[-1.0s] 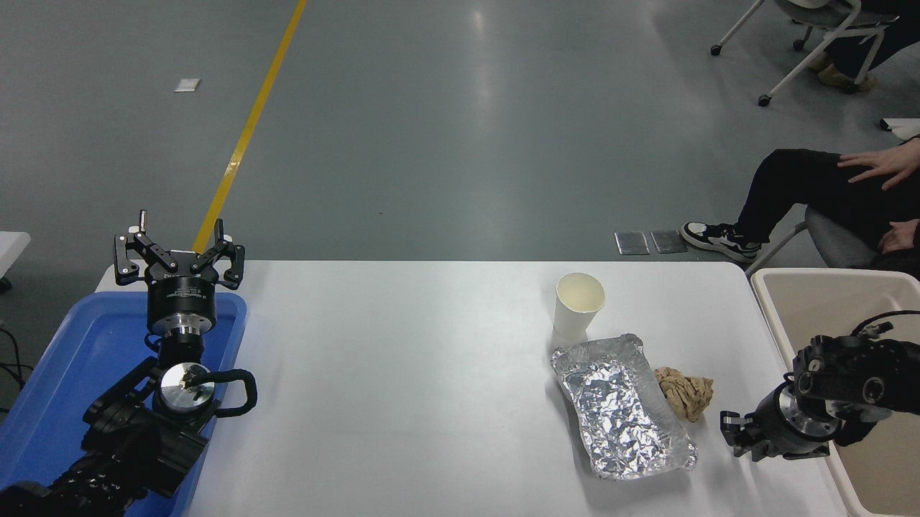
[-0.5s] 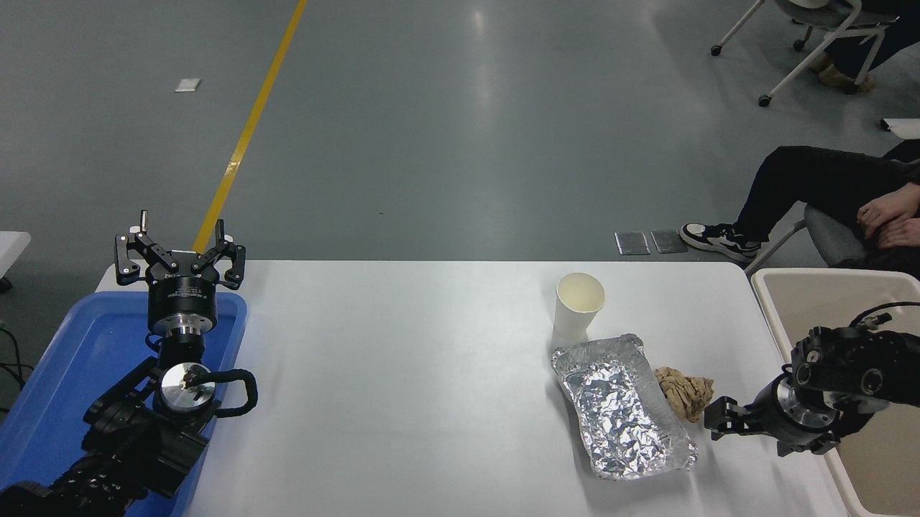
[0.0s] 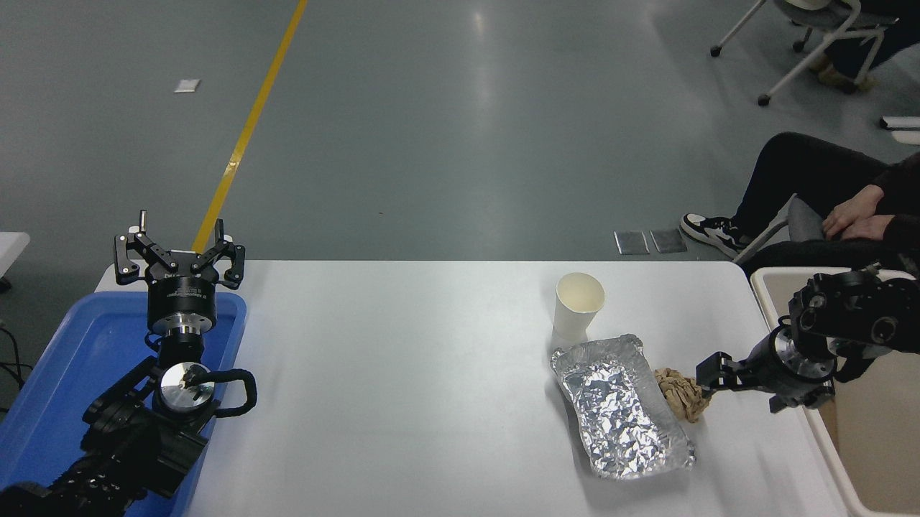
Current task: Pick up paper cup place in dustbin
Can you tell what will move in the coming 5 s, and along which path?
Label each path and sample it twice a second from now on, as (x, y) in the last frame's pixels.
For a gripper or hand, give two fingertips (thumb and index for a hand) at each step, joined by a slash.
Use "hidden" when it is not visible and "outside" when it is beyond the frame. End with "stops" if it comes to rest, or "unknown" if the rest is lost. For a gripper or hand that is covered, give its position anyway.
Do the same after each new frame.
white paper cup: (575, 309) (575, 309) (575, 309) (575, 309) (575, 309) (575, 309) (575, 309) (575, 309) (579, 312) (587, 286) (629, 216)
human hand on the left: (825, 220)/(828, 236) outside (822, 201)/(816, 220) (821, 202)/(815, 220) (822, 203)/(815, 220) outside (822, 203)/(815, 220) stops
human hand on the right: (851, 223)/(839, 238) (855, 218)/(842, 227) (844, 215)/(834, 223) (847, 215)/(837, 224) (847, 215)/(837, 223) outside (848, 215)/(838, 224) (848, 214)/(838, 223) (848, 214)/(837, 223) outside (848, 213)/(838, 220)
robot's right gripper: (714, 408)/(778, 422) (700, 254)/(766, 265) (719, 137)/(798, 138) (626, 214)/(706, 206) (591, 298)/(663, 289) (593, 287)/(656, 278) (595, 284)/(652, 281) (597, 302)/(645, 305) (611, 309)/(611, 309) (604, 289)/(604, 289) (657, 202)/(657, 202)

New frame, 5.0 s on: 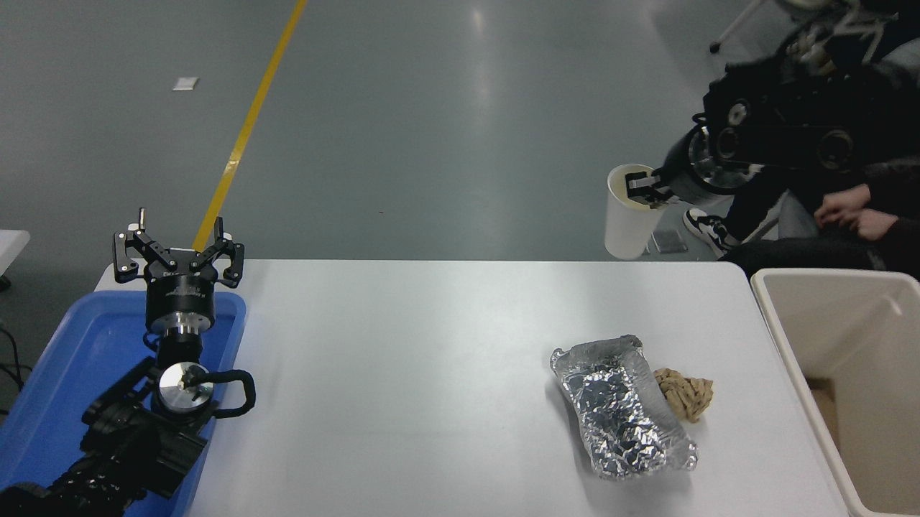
white paper cup: (632, 211) (691, 139) (753, 127) hidden hidden hidden (880, 391) hidden hidden hidden hidden
human hand on the left: (824, 200)/(816, 217) (821, 201)/(814, 218) (822, 201)/(816, 220) (821, 201)/(814, 220) (823, 201)/(817, 220) (844, 210)/(839, 228) (879, 211)/(875, 230) (912, 240)/(910, 265) outside (871, 221)/(877, 233) (860, 210)/(874, 224)
human hand on the right: (848, 213)/(838, 220) (848, 214)/(837, 221) (850, 215)/(839, 223) (847, 214)/(836, 223) (850, 214)/(840, 221) (874, 221)/(862, 228) outside outside outside (916, 233)/(908, 248) outside
robot's right gripper: (662, 194)/(662, 194) (719, 124)/(719, 124) (788, 106)/(788, 106) outside outside outside (915, 400)/outside (874, 386)/outside (846, 308)/(914, 343) (702, 251)/(772, 268) (621, 284)/(698, 285)

